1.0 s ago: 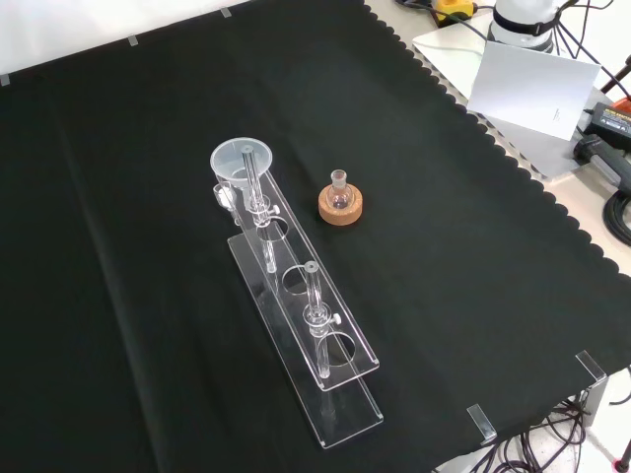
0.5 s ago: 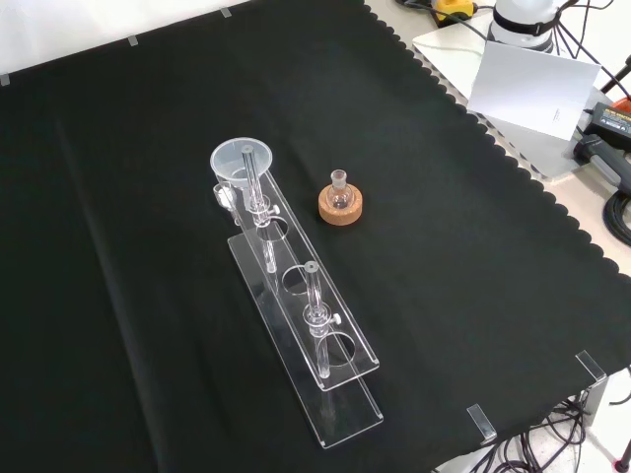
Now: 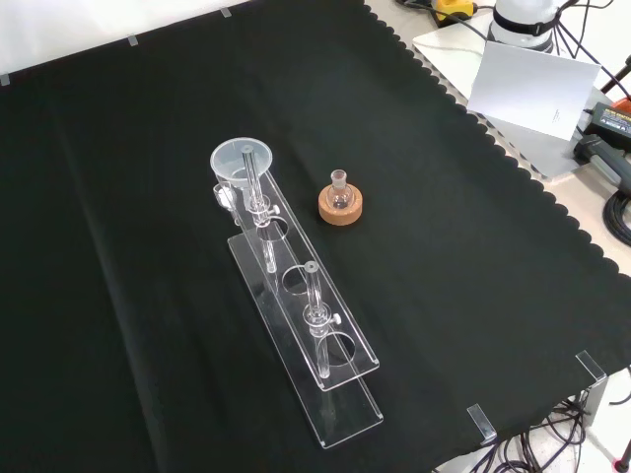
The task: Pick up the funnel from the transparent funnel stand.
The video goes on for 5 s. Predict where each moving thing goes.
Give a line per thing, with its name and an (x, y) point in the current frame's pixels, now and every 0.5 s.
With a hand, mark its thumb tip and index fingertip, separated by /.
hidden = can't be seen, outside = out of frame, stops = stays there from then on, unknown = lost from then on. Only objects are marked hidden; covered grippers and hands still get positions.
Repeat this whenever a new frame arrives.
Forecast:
white five-fingered robot hand: outside outside outside (255, 43)/(181, 34) (265, 70)/(179, 57) (276, 112)/(181, 103) (289, 145)/(188, 147) (293, 156)/(192, 163) (292, 158)/(191, 165) (291, 162)/(192, 171) (289, 166)/(192, 177)

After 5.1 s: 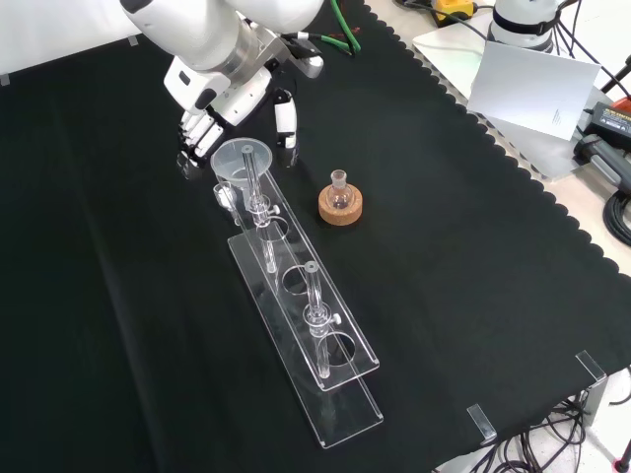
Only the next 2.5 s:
translucent plastic funnel: (242, 168) (242, 168) (242, 168) (241, 155) (241, 143) (241, 133)
white five-fingered robot hand: (289, 167)/(192, 178) (286, 169)/(193, 182) (284, 172)/(194, 185) (282, 162)/(196, 170) (280, 152)/(197, 154) (279, 144)/(198, 142)

